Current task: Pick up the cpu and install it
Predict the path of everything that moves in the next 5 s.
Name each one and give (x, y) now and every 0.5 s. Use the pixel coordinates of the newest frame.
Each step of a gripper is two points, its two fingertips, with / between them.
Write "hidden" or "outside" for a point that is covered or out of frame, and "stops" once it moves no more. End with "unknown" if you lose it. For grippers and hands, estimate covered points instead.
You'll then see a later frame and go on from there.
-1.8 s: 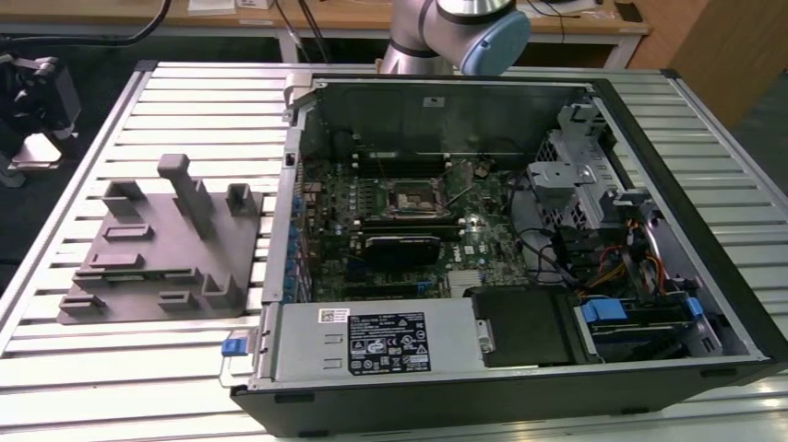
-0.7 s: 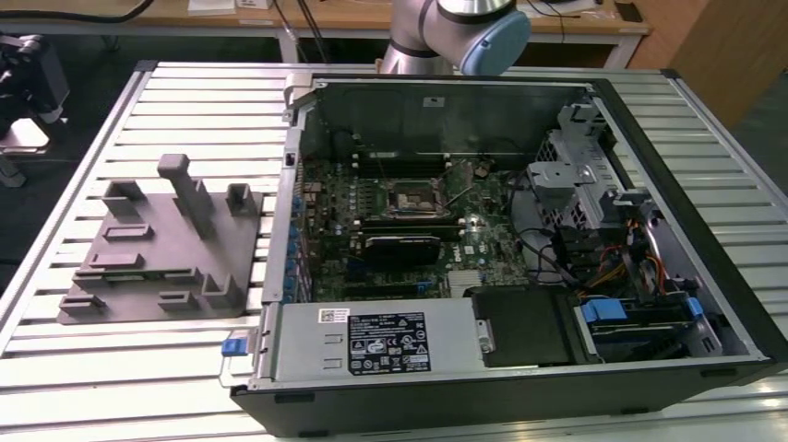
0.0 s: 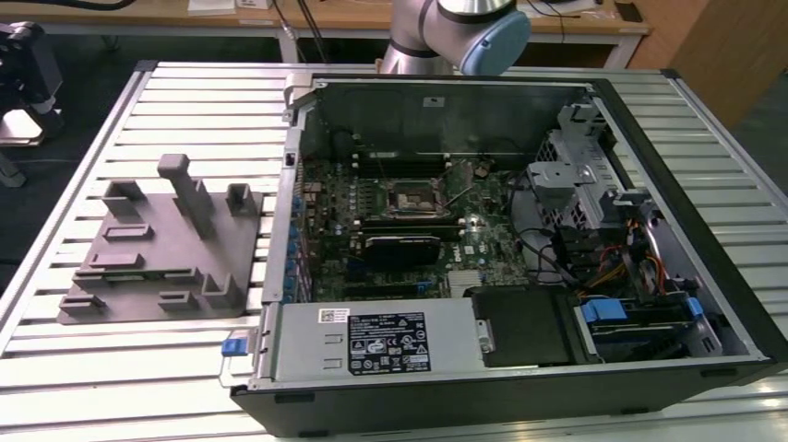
silver square CPU: (20, 128) (20, 127) (21, 126) (23, 126) (25, 126) (28, 126) (32, 125) (35, 125) (38, 125) (41, 125) (46, 124)
gripper: (75, 158)/(29, 160) (75, 158)/(29, 159) (77, 157)/(31, 159) (79, 157)/(33, 159) (82, 157)/(37, 159) (85, 157)/(40, 158) (88, 156)/(43, 158) (91, 156)/(46, 157) (94, 155)/(49, 157) (97, 155)/(52, 156) (101, 154)/(56, 156)

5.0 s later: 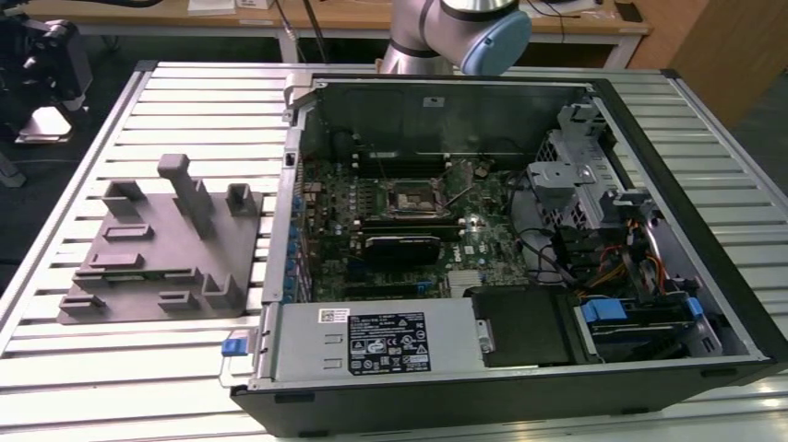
silver square CPU: (46, 124) (49, 124) (53, 124) (57, 123) (59, 123) (62, 123) (65, 122) (68, 122) (71, 122) (74, 121) (80, 120)
gripper: (101, 154)/(56, 156) (104, 154)/(59, 155) (107, 153)/(62, 155) (109, 153)/(64, 154) (112, 152)/(67, 154) (114, 152)/(70, 154) (118, 152)/(73, 153) (120, 151)/(75, 153) (123, 151)/(78, 152) (126, 150)/(81, 152) (130, 150)/(86, 151)

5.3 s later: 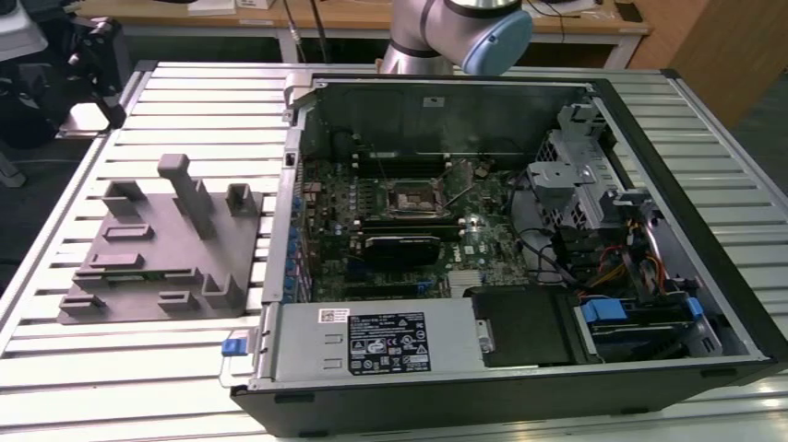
silver square CPU: (84, 120) (93, 120) (103, 118) (113, 117) (122, 116) (130, 116) (137, 115) (144, 115) (150, 114) (158, 114) (165, 113)
gripper: (134, 149)/(90, 151) (143, 148)/(99, 149) (151, 147)/(108, 148) (160, 146)/(117, 147) (167, 145)/(124, 146) (174, 144)/(131, 146) (181, 143)/(138, 145) (187, 143)/(145, 144) (194, 142)/(151, 144) (200, 141)/(158, 143) (206, 141)/(164, 142)

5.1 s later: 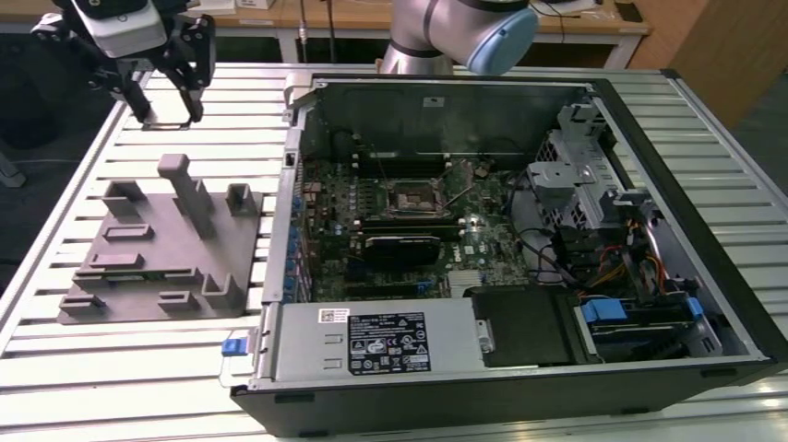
silver square CPU: (166, 113) (173, 112) (181, 112) (188, 112) (195, 111) (203, 110) (210, 110) (217, 110) (224, 109) (233, 108) (244, 107)
gripper: (208, 141)/(165, 142) (214, 140)/(172, 142) (221, 140)/(179, 141) (228, 139)/(186, 141) (234, 139)/(192, 140) (241, 138)/(199, 139) (247, 137)/(205, 139) (253, 137)/(211, 138) (259, 136)/(218, 137) (267, 135)/(226, 136) (276, 133)/(235, 135)

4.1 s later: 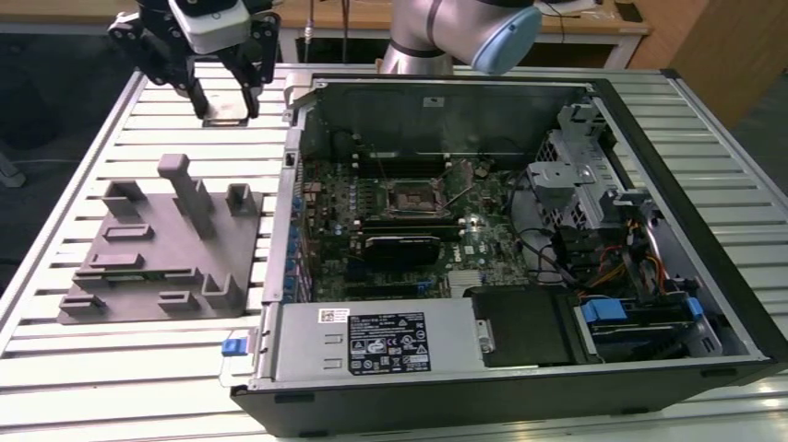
silver square CPU: (225, 109) (235, 108) (246, 107) (256, 106) (270, 105) (286, 104) (303, 103) (323, 102) (341, 102) (359, 105) (376, 110)
gripper: (261, 136)/(220, 137) (269, 135)/(228, 136) (278, 133)/(237, 134) (287, 131)/(247, 133) (299, 129)/(259, 131) (314, 128)/(275, 129) (331, 126)/(292, 128) (349, 126)/(310, 128) (365, 127)/(326, 128) (381, 128)/(343, 130) (395, 130)/(357, 132)

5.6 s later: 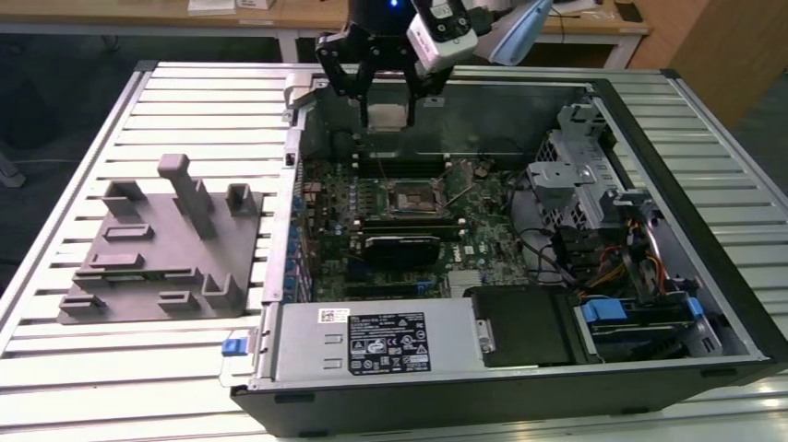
silver square CPU: (387, 118) (391, 123) (394, 129) (401, 134) (409, 139) (415, 145) (420, 150) (422, 153) (422, 157) stops
gripper: (405, 138)/(369, 139) (410, 143)/(373, 144) (413, 148)/(378, 150) (419, 153)/(384, 155) (426, 158)/(391, 159) (432, 162)/(398, 163) (435, 166)/(401, 167) (437, 170)/(404, 171) stops

